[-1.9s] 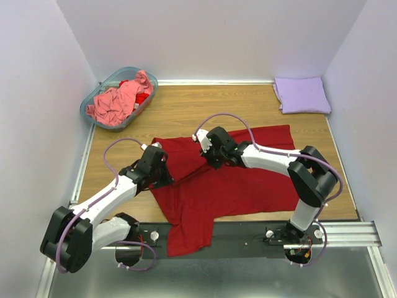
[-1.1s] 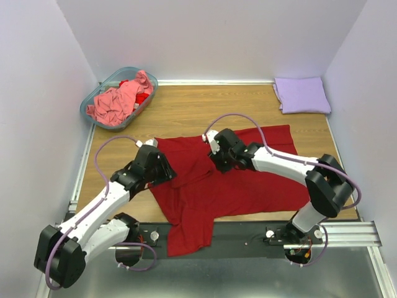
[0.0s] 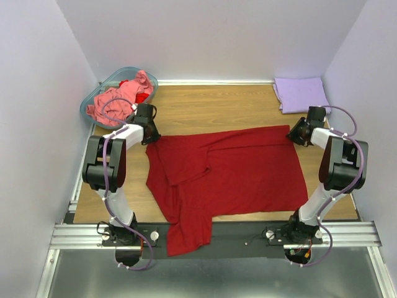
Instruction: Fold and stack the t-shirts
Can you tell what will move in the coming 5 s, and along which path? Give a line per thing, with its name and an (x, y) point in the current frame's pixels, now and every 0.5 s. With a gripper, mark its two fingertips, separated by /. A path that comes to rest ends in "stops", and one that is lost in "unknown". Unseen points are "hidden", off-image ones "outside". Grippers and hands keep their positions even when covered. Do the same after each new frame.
dark red t-shirt: (223, 181) (216, 177) stops
robot's left gripper: (155, 139)/(155, 139) (150, 135)/(152, 134) (150, 135)/(153, 134) (150, 135)/(153, 134) (150, 135)/(153, 134) (150, 135)/(153, 134) (149, 136)/(153, 135) (149, 136)/(152, 135) (147, 137)/(155, 134) (146, 125)/(158, 122) (143, 142)/(155, 140)
robot's right gripper: (288, 136)/(290, 139) (292, 137)/(295, 140) (285, 136)/(287, 139) (282, 138)/(285, 142) (283, 138)/(285, 140) (284, 139)/(284, 139) (286, 139)/(286, 139) (288, 140)/(288, 140) (273, 133)/(276, 134) (223, 138)/(226, 136) (208, 145)/(211, 143)

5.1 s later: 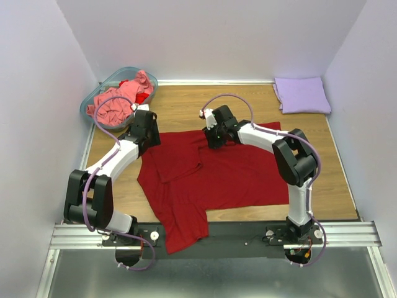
dark red t-shirt: (215, 177) (215, 177) (215, 177) (215, 177) (215, 177) (215, 177) (215, 168) (215, 159) stops
robot's left gripper: (143, 141)/(155, 139) (143, 141)/(155, 139) (143, 141)/(155, 139) (143, 141)/(155, 139) (143, 142)/(155, 140) (150, 138)/(157, 137) (152, 133)/(158, 132) (155, 118)/(162, 117) (146, 117)/(157, 114) (147, 150)/(156, 148) (161, 127)/(168, 126)
robot's right gripper: (209, 146)/(211, 144) (208, 145)/(210, 143) (209, 145)/(209, 145) (209, 144)/(209, 144) (208, 148)/(211, 146) (246, 126)/(252, 125) (269, 128)/(274, 130) (272, 118)/(277, 121) (266, 114)/(276, 118) (251, 139)/(260, 141) (254, 126)/(263, 127)

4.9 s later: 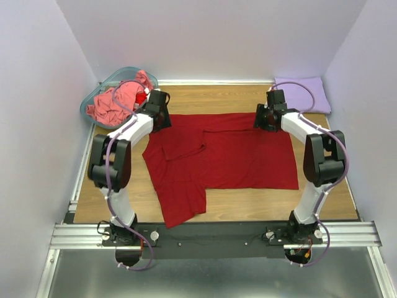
dark red t-shirt: (215, 158) (214, 156) (209, 151) stops
robot's left gripper: (159, 126)/(167, 124) (160, 128)/(167, 126) (151, 124)/(158, 122) (148, 117)/(160, 114) (148, 171)/(157, 168) (148, 177)/(154, 175) (150, 177)/(154, 176) (153, 175)/(153, 175) (153, 169)/(153, 169) (156, 166)/(156, 166) (156, 165)/(156, 165)
robot's right gripper: (254, 126)/(263, 128) (252, 123)/(261, 125) (246, 116)/(255, 117) (249, 110)/(262, 112) (244, 139)/(258, 140) (243, 143)/(256, 144) (243, 143)/(256, 143) (248, 146)/(262, 147) (286, 158)/(299, 166) (288, 169)/(296, 175) (287, 170)/(293, 174)

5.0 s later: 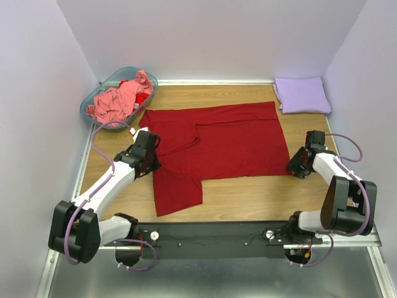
dark red t-shirt: (208, 150) (208, 150) (208, 150) (208, 150) (208, 150) (208, 149) (207, 147) (206, 142) (206, 136) stops
robot's left gripper: (156, 166)/(156, 166) (156, 164)/(156, 164) (156, 164)/(156, 164) (156, 164)/(156, 164) (156, 164)/(156, 164) (156, 166)/(156, 166) (150, 166)/(150, 166) (149, 154)/(149, 154) (148, 148)/(148, 148) (148, 141)/(148, 141) (147, 141)/(151, 139)
robot's right gripper: (288, 170)/(293, 174) (287, 172)/(292, 176) (290, 173)/(292, 175) (290, 171)/(293, 174) (291, 170)/(292, 171) (294, 169)/(294, 169) (294, 154)/(294, 154) (288, 141)/(288, 141) (285, 132)/(285, 132) (286, 126)/(286, 126) (283, 131)/(284, 132)

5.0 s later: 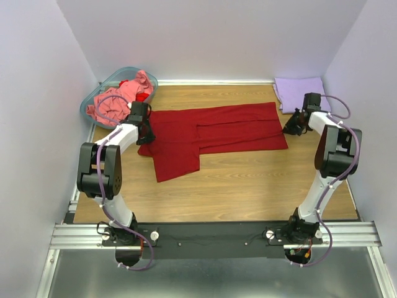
robot's left gripper: (146, 141)/(151, 139) (141, 141)/(157, 137) (155, 171)/(167, 168) (163, 173)/(170, 172) (168, 173)/(168, 173) (172, 145)/(172, 145) (163, 120)/(163, 120) (164, 115)/(164, 115) (163, 112)/(163, 112) (162, 117)/(162, 117) (161, 125)/(161, 125)
robot's right gripper: (283, 131)/(284, 132) (255, 122)/(266, 126) (210, 157)/(217, 158) (196, 165)/(200, 166) (197, 167)/(197, 167) (194, 144)/(194, 144) (196, 121)/(196, 121) (196, 119)/(196, 119) (196, 118)/(196, 118) (196, 125)/(196, 125) (197, 127)/(197, 127)

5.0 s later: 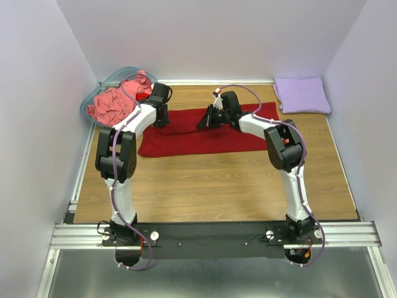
dark red t-shirt: (212, 130) (212, 130) (212, 130) (212, 130) (212, 132) (213, 135) (213, 135) (214, 136) (217, 144) (218, 153) (218, 162)
robot's left gripper: (161, 125)/(161, 125) (156, 126)/(166, 125) (152, 143)/(154, 143) (148, 145)/(150, 144) (143, 152)/(144, 151) (135, 150)/(142, 146) (164, 130)/(171, 128) (168, 137)/(175, 136) (173, 126)/(180, 126) (176, 112)/(187, 113) (134, 114)/(153, 110)
robot's right gripper: (197, 127)/(197, 127) (197, 132)/(201, 132) (235, 126)/(240, 127) (266, 138)/(269, 141) (279, 142)/(281, 145) (278, 143)/(282, 147) (240, 135)/(246, 136) (241, 148)/(247, 148) (219, 188)/(224, 187) (204, 171)/(209, 170) (195, 131)/(199, 130)

